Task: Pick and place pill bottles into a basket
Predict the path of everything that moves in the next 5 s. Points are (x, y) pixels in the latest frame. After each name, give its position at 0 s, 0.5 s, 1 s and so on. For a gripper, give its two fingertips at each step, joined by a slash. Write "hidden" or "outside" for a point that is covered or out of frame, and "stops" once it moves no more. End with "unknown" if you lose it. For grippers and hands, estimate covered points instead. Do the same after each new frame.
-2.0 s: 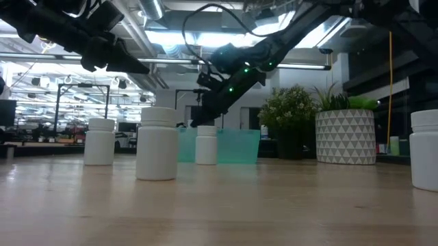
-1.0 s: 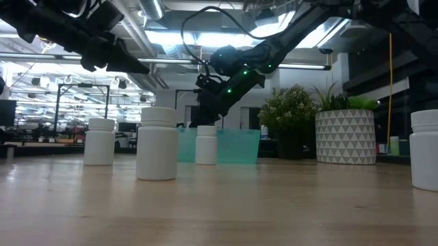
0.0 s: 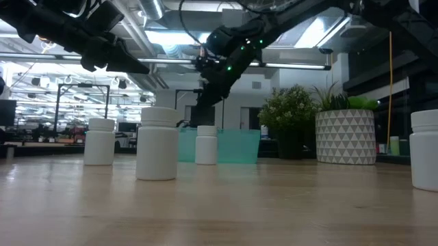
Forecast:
robot's left gripper: (149, 72)/(149, 72) (149, 72)/(149, 72) (148, 74)/(147, 75) (147, 77)/(145, 78) (149, 73)/(146, 72) (144, 71)/(137, 66) (134, 70)/(125, 63) (126, 88)/(116, 82) (112, 111)/(107, 108) (106, 130)/(99, 130) (105, 131)/(99, 130)
robot's right gripper: (197, 112)/(198, 112) (200, 108)/(200, 108) (205, 104)/(205, 104) (237, 85)/(237, 85) (245, 76)/(245, 76) stops

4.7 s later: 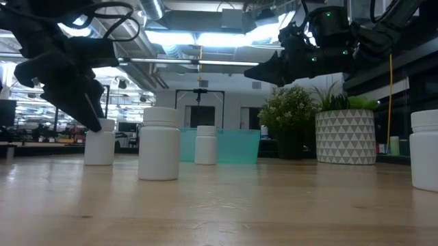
white pill bottle: (100, 142) (98, 139) (101, 129) (127, 97) (153, 95) (159, 103) hidden hidden hidden hidden hidden
robot's left gripper: (106, 131)/(99, 131) (104, 131)/(99, 130) (104, 119)/(98, 116) (127, 87)/(126, 83) (147, 92)/(150, 91) (156, 108)/(159, 108) (163, 117)/(165, 119) (165, 128)/(167, 129) (164, 133)/(166, 135) stops

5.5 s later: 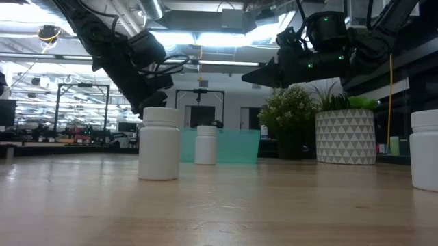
robot's left gripper: (167, 132)/(171, 133) (171, 127)/(175, 128) (175, 93)/(177, 94) (177, 43)/(177, 43) (182, 45)/(182, 45) (176, 44)/(176, 44) (169, 65)/(169, 65) (160, 74)/(160, 74) (155, 83)/(155, 82) stops
robot's right gripper: (242, 82)/(242, 82) (242, 83)/(242, 83) (243, 84)/(243, 84) (245, 97)/(245, 97) (243, 94)/(243, 94) (243, 92)/(243, 93) (237, 90)/(237, 90) (243, 96)/(242, 97) (285, 108)/(283, 110) (356, 70)/(356, 70) (414, 59)/(412, 59)

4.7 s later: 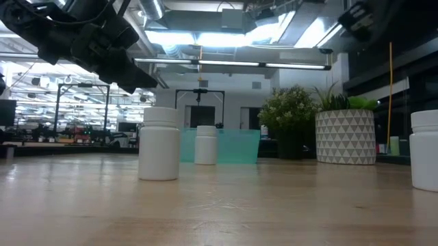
white pill bottle: (433, 150) (433, 150) (433, 150) (433, 150) (433, 150) (432, 150) (430, 150) (428, 150) (406, 135) (333, 98) (279, 78)
robot's right gripper: (382, 54)/(382, 54) outside outside/(436, 95) outside/(415, 95) outside/(407, 126) outside/(409, 136) outside/(410, 150) outside/(417, 147) (429, 123)/(400, 127) (340, 90)/(328, 95) (280, 70)/(276, 73)

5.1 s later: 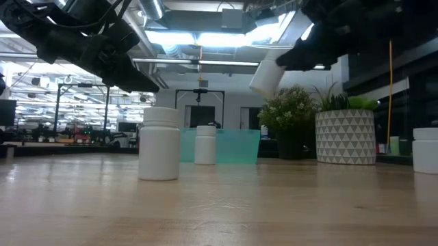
white pill bottle: (269, 74) (238, 90) (228, 104) (218, 118) (215, 132) (216, 136) stops
robot's right gripper: (275, 69)/(271, 72) (243, 88)/(242, 88) (219, 103)/(219, 103) (220, 112)/(221, 112) (217, 129)/(219, 129) (219, 132)/(221, 131) stops

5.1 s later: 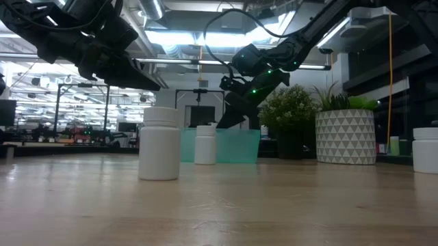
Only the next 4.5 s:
robot's left gripper: (160, 88)/(159, 88) (160, 88)/(159, 88) (160, 88)/(159, 88) (160, 88)/(159, 88) (159, 88)/(159, 88) (159, 88)/(159, 88) (159, 88)/(159, 88) (160, 89)/(159, 89) (161, 88)/(160, 88) (169, 71)/(161, 75)
robot's right gripper: (217, 133)/(220, 132) (217, 132)/(220, 132) (216, 131)/(219, 132) (214, 135)/(218, 136) (215, 136)/(218, 136) (215, 136)/(218, 136) (216, 125)/(220, 125) (229, 94)/(230, 94) (256, 97)/(256, 97) (260, 95)/(260, 95)

